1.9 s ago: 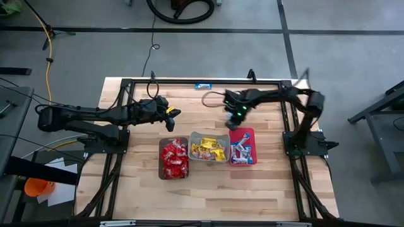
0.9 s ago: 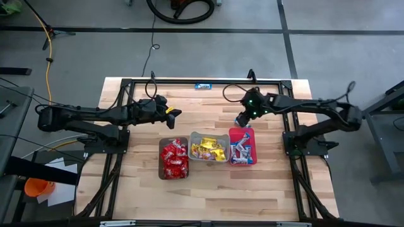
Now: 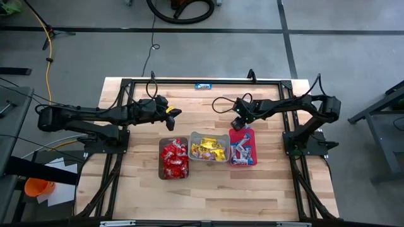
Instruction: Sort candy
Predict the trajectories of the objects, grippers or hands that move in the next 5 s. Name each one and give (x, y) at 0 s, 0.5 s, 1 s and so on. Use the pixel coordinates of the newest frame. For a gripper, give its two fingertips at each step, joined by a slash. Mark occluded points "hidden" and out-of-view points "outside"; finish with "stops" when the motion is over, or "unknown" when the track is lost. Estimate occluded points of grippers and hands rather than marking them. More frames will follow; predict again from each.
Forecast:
blue and white candy bar: (242, 124) (237, 114) (240, 140) (242, 145) stops
blue and white candy bar: (203, 86) (203, 86) (203, 86) (203, 86) (203, 86) (203, 86) (203, 86) (202, 87) (195, 95) (184, 110) (184, 121)
robot's left gripper: (181, 111)/(181, 111) (183, 106)/(183, 106) (183, 104)/(183, 104) (183, 103)/(183, 103) (191, 97)/(193, 100) (196, 74)/(199, 75) (197, 86)/(197, 86) (197, 85)/(197, 85) (185, 96)/(185, 96) (175, 114)/(175, 114) (181, 106)/(181, 106)
robot's right gripper: (238, 122)/(243, 119) (238, 103)/(238, 103) (238, 136)/(239, 136) (244, 139)/(249, 134) (243, 118)/(249, 111) (242, 100)/(248, 96) (243, 97)/(249, 96) (242, 96)/(248, 96) (240, 96)/(247, 96) (240, 98)/(246, 97) (239, 100)/(245, 98)

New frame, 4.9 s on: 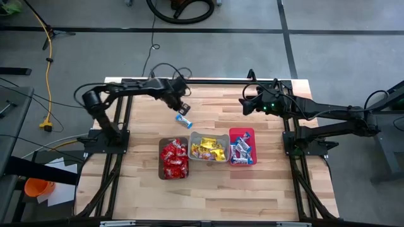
blue and white candy bar: (184, 121) (184, 122) (184, 122) (184, 122) (186, 97) (209, 113) (235, 132) (246, 140) (242, 140) stops
robot's left gripper: (179, 110)/(179, 110) (182, 114)/(181, 117) (184, 115)/(180, 123) (182, 120)/(180, 124) (181, 100)/(181, 100) (211, 122)/(211, 122) (242, 141)/(242, 141) (245, 140)/(245, 142) (236, 133)/(237, 140) (219, 116)/(219, 119) (182, 124)/(182, 125)
robot's right gripper: (239, 99)/(246, 97) (238, 103)/(244, 100) (238, 104)/(244, 101) (239, 104)/(245, 101) (239, 105)/(245, 102) (241, 97)/(247, 94) (246, 92)/(252, 89) (246, 93)/(251, 90) (246, 93)/(251, 90) (244, 98)/(248, 94) (244, 101)/(247, 97)

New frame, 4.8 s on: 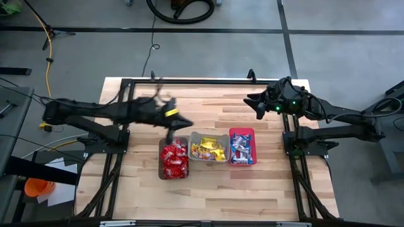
robot's left gripper: (194, 123)/(194, 123) (168, 124)/(168, 124) (157, 123)/(157, 123) (154, 122)/(154, 122) (157, 124)/(157, 124) stops
robot's right gripper: (244, 100)/(247, 96) (244, 103)/(246, 100) (244, 110)/(247, 106) (252, 122)/(252, 121) (262, 123)/(262, 123) (251, 127)/(251, 127) (249, 132)/(249, 132) stops

